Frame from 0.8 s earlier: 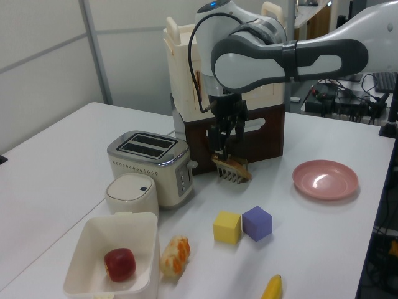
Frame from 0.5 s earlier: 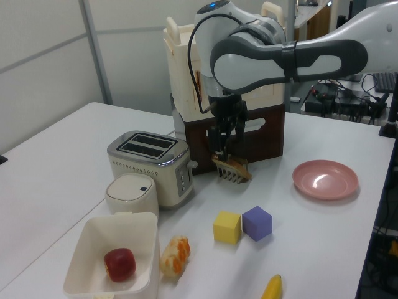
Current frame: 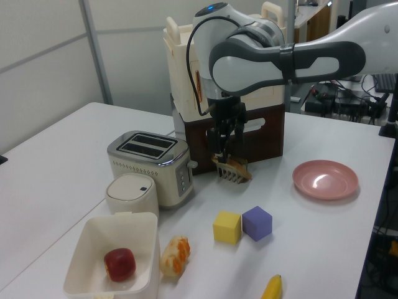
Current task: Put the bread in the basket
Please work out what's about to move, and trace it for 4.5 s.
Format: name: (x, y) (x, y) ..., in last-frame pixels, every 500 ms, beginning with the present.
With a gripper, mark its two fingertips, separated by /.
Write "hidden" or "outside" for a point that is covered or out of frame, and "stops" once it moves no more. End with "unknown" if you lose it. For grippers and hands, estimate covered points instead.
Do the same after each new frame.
orange-topped bread roll: (175, 256) (175, 256) (175, 256) (175, 256) (175, 257) (174, 258) (180, 246) (179, 255) hidden hidden
gripper: (240, 142)/(224, 162) (236, 154)/(220, 174) (207, 184)/(205, 207) (189, 213)/(196, 236) (180, 232)/(188, 255) (180, 244)/(185, 259) (184, 230)/(188, 241) (189, 233)/(195, 245) (178, 283)/outside (180, 269)/outside

